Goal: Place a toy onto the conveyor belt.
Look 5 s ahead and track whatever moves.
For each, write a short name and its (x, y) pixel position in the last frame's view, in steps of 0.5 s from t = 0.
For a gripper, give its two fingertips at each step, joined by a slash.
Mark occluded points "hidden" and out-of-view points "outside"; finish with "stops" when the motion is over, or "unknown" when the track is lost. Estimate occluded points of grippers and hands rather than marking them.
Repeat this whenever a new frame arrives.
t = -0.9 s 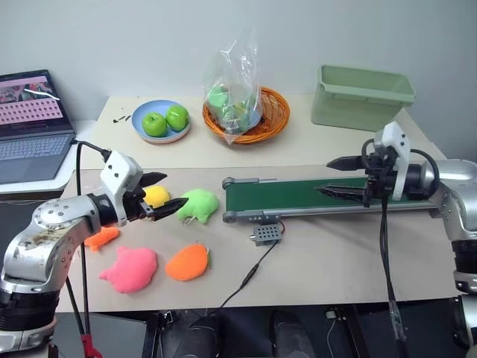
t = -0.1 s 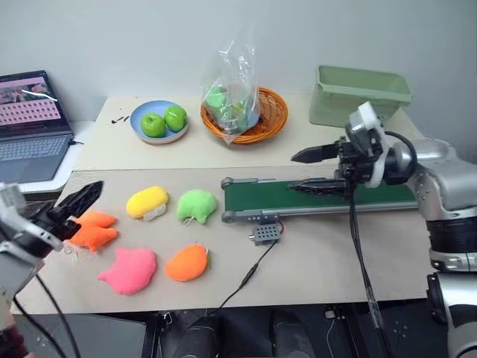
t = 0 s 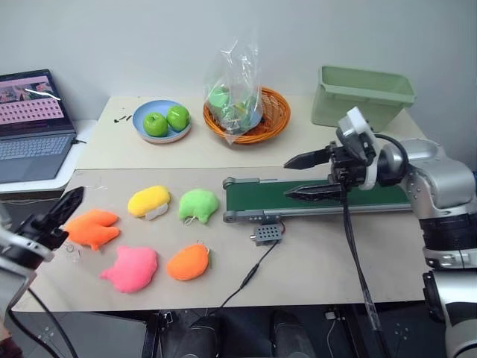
orange plush fish: (91, 229) (91, 229) (91, 229) (94, 223) (62, 221) (93, 178) (149, 163) (212, 174) (239, 185) (259, 186) (284, 183)
left gripper: (83, 186)/(81, 198) (38, 230)/(46, 254) (66, 227)/(79, 250) (76, 223)/(83, 234) (53, 220)/(57, 225) (92, 180)/(97, 185) (151, 168)/(154, 175) (213, 177)/(212, 185) (241, 187)/(238, 194) (238, 174)/(244, 193) (225, 152)/(240, 173)
right gripper: (283, 166)/(283, 194) (282, 174)/(283, 201) (294, 168)/(294, 195) (297, 166)/(296, 194) (291, 167)/(290, 195) (290, 168)/(288, 196) (301, 170)/(296, 199) (304, 164)/(295, 193) (302, 161)/(292, 190) (302, 158)/(292, 188) (301, 156)/(293, 187)

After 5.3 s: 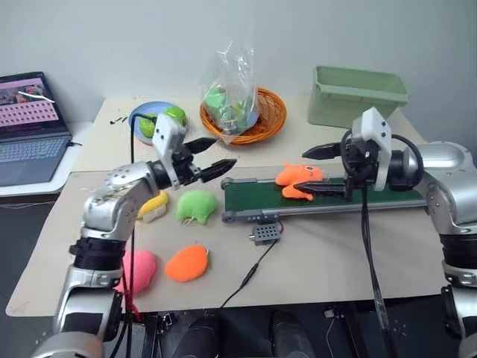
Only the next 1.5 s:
orange plush fish: (300, 181) (340, 179) (378, 178) (399, 177)
left gripper: (218, 139)/(237, 160) (199, 148)/(219, 170) (192, 148)/(213, 169) (195, 148)/(215, 168)
right gripper: (301, 155)/(293, 186) (298, 153)/(292, 184) (289, 148)/(285, 178) (287, 148)/(284, 178)

